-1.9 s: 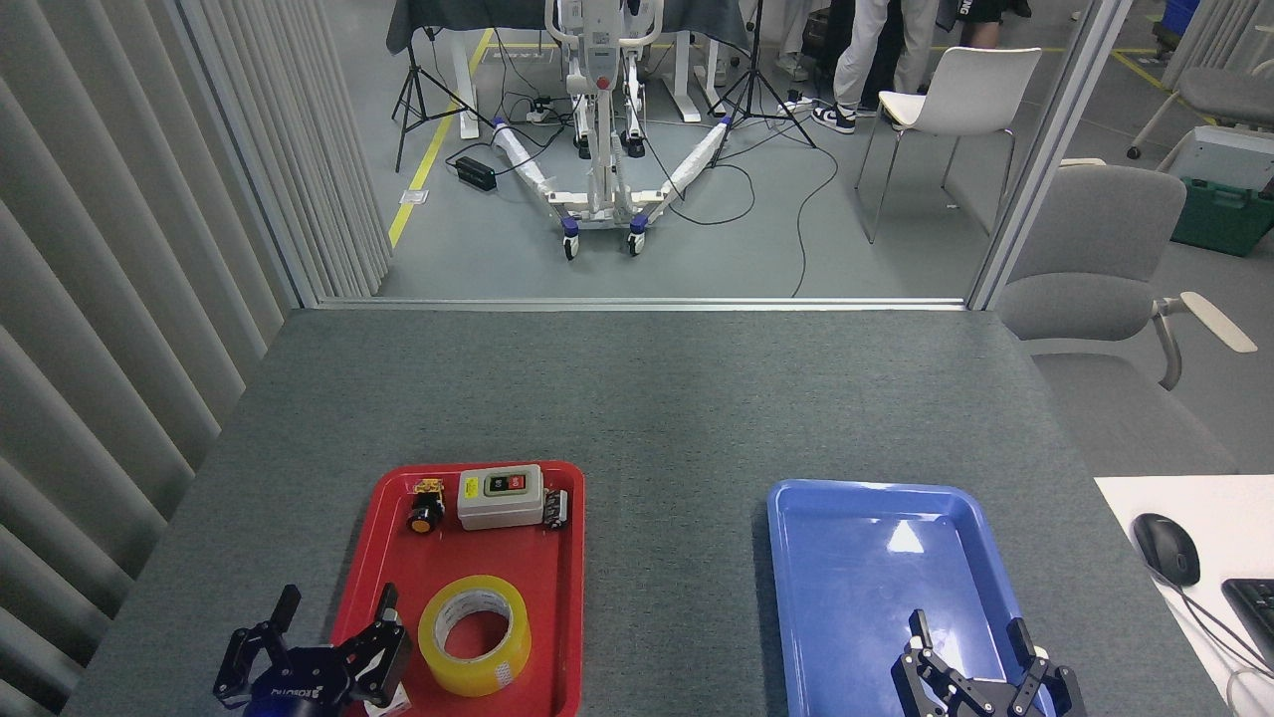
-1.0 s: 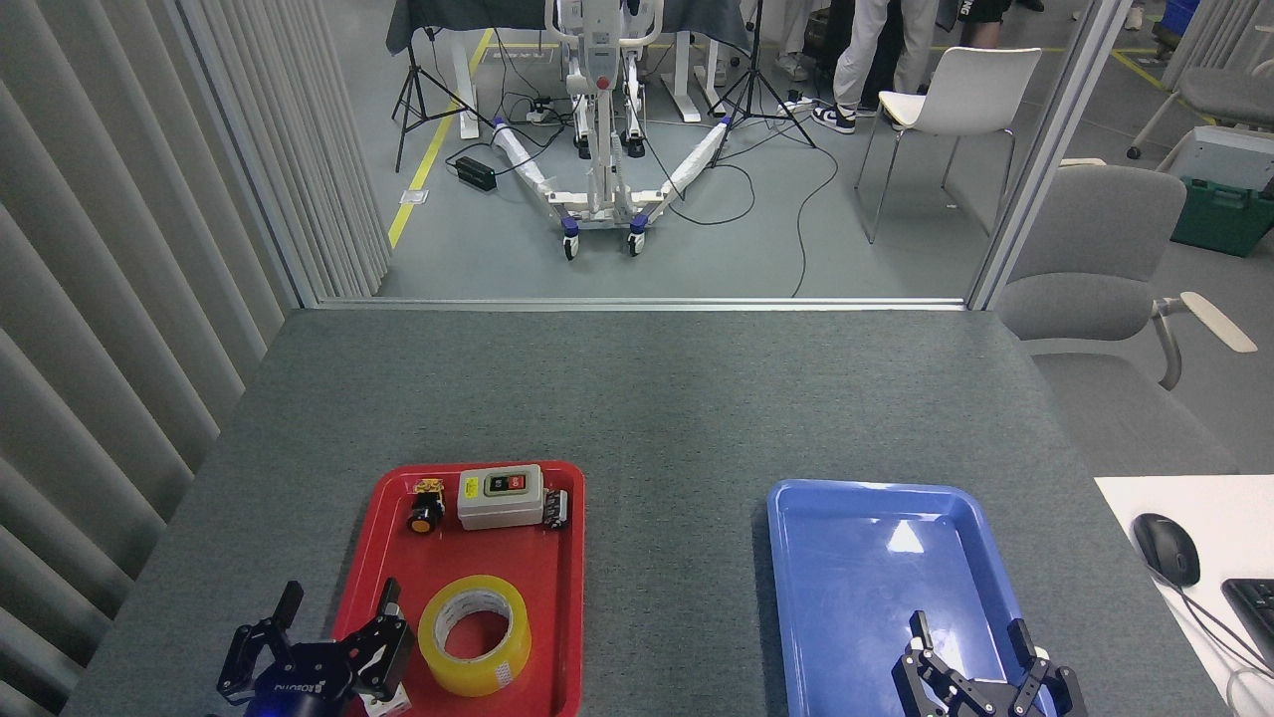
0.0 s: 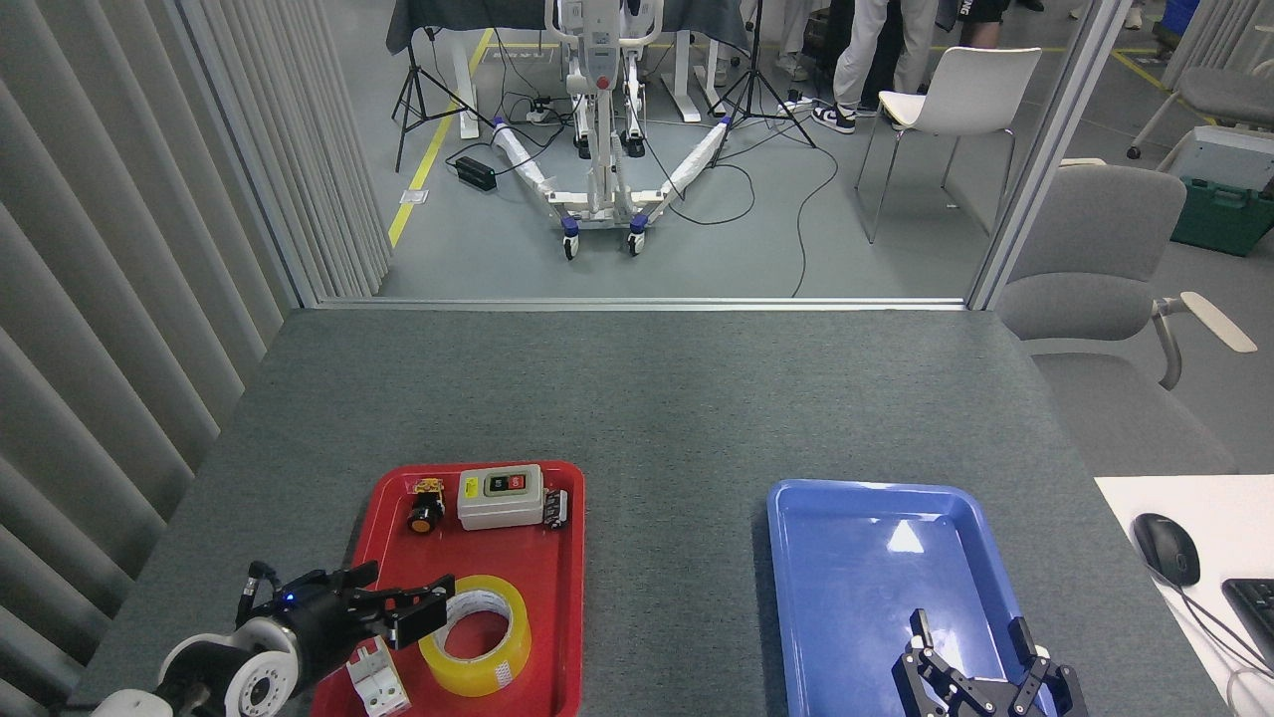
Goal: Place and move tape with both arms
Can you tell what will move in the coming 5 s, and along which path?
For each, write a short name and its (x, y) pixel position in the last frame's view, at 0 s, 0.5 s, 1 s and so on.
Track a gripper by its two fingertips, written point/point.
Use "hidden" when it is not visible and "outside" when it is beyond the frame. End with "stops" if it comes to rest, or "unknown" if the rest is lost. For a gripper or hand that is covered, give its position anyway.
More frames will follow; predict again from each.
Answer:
yellow tape roll: (474, 635) (474, 635) (474, 635) (461, 635) (485, 610) (639, 531) (768, 538) (810, 555) (842, 594) (850, 604) (860, 631)
robot's left gripper: (377, 571)/(448, 582) (411, 568)/(479, 589) (389, 590)/(457, 607) (394, 615)/(431, 625) (451, 597)/(461, 601) (625, 502)/(628, 505) (758, 518)/(759, 519) (798, 535)/(798, 535) (835, 573)/(835, 573) (841, 582)/(841, 582) (852, 609)/(852, 609)
robot's right gripper: (1015, 621)/(921, 614) (1014, 621)/(920, 614) (1012, 620)/(918, 613) (1009, 621)/(915, 614) (1007, 621)/(913, 614) (1008, 622)/(914, 615) (955, 607)/(872, 630) (919, 637)/(860, 705) (902, 627)/(843, 706) (880, 635)/outside (845, 650)/(821, 686)

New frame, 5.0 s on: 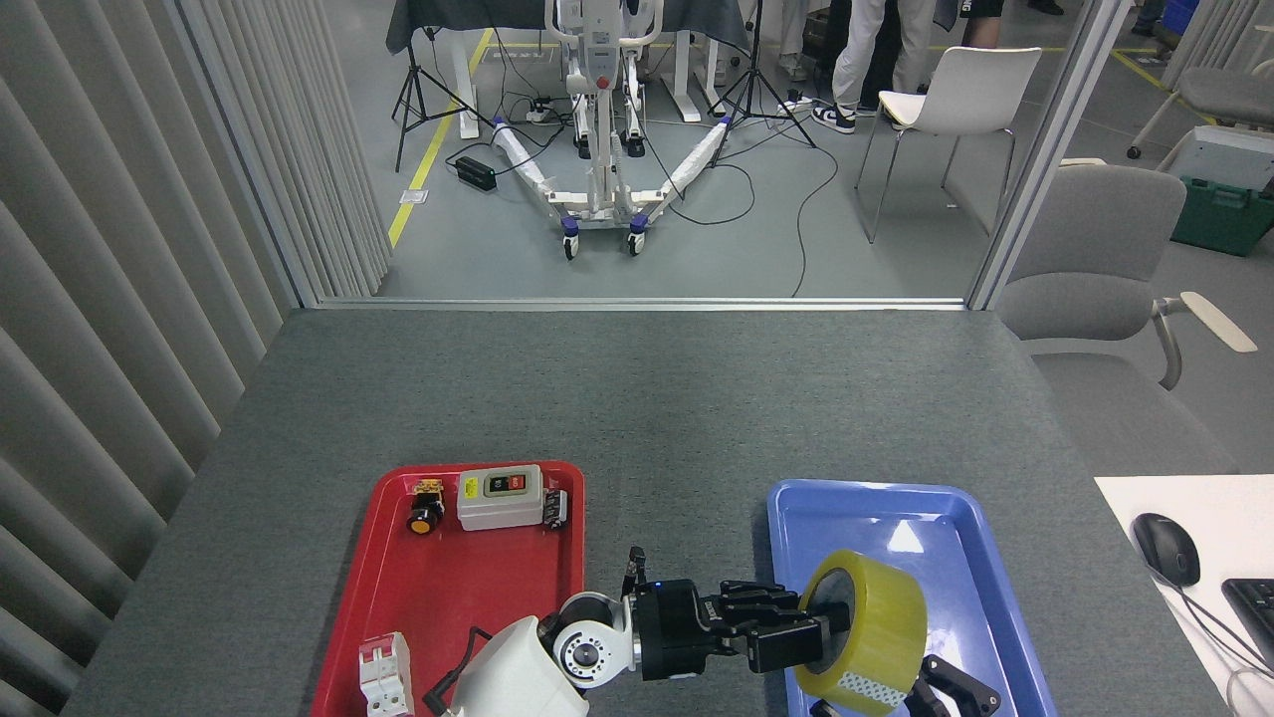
yellow tape roll: (860, 631) (892, 645) (926, 635) (969, 584) (963, 578) (924, 595) (890, 610) (880, 614) stops
robot's left gripper: (852, 609)/(852, 609) (828, 600)/(862, 636) (743, 513)/(769, 526) (542, 499)/(592, 508) (371, 577)/(453, 573) (341, 579)/(432, 576) (387, 549)/(472, 556) (382, 526)/(468, 531) (380, 532)/(467, 538) stops
robot's right gripper: (845, 650)/(821, 686) (840, 675)/(834, 685) (874, 682)/(874, 682) (934, 590)/(934, 590) (920, 579)/(914, 579) (870, 604)/(854, 602) (884, 613)/(846, 609) (901, 595)/(847, 589) (974, 543)/(899, 545) (1003, 578)/(911, 576) (1018, 584)/(925, 579)

